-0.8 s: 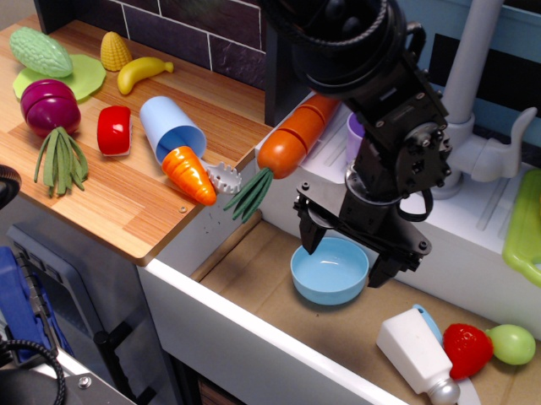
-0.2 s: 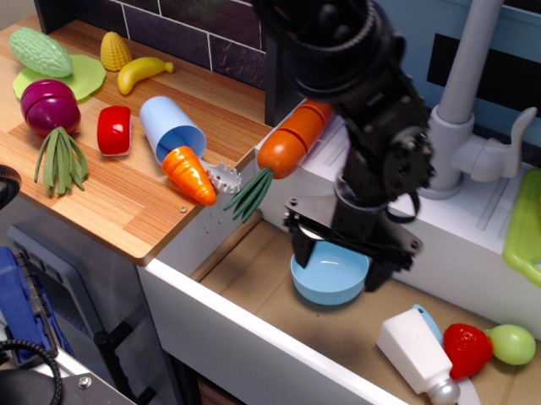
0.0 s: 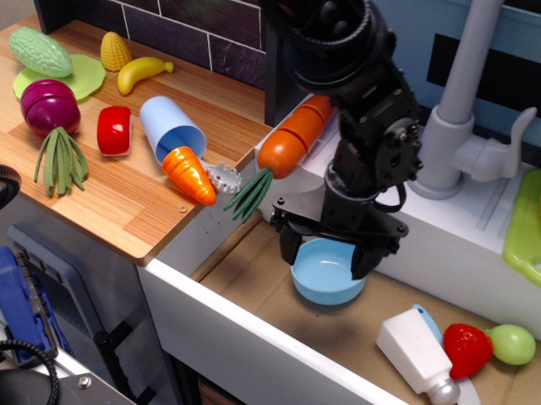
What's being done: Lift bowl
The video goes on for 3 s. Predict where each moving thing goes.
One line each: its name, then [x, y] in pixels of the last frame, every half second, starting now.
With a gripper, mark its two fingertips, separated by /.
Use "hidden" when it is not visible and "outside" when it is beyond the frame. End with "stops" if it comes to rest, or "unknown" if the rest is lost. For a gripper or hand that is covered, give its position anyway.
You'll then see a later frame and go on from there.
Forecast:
light blue bowl: [330, 271] [330, 271] [330, 271] [330, 271] [330, 271] [335, 271] [343, 271]
black gripper: [288, 263]/[357, 278] [293, 269]/[355, 271] [291, 280]/[353, 274] [288, 291]/[339, 280] [284, 303]/[325, 286] [288, 301]/[319, 285] [297, 291]/[319, 279]

